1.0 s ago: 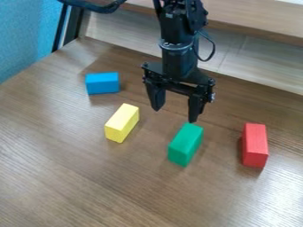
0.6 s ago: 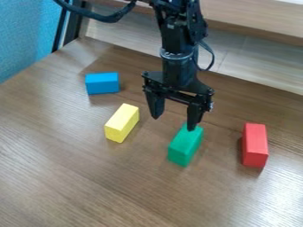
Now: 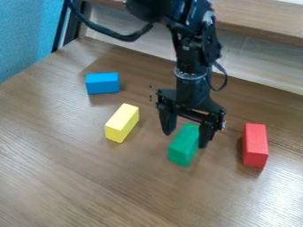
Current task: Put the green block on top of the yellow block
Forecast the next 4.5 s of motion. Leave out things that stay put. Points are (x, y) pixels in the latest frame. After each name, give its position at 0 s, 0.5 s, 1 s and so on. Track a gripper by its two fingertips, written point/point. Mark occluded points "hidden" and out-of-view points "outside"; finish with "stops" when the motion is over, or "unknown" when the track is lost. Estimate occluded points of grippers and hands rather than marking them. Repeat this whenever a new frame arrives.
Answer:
green block: (186, 145) (185, 144) (172, 131) (145, 109) (121, 93) (117, 100) (116, 104) (121, 108) stops
black robot gripper: (168, 135)/(202, 148) (167, 148)/(199, 161) (158, 137)/(183, 146) (132, 115)/(157, 123) (108, 100)/(133, 108) (104, 106)/(127, 114) (102, 110)/(126, 118) (104, 113)/(130, 121) (103, 105)/(134, 113) (101, 86)/(134, 93)

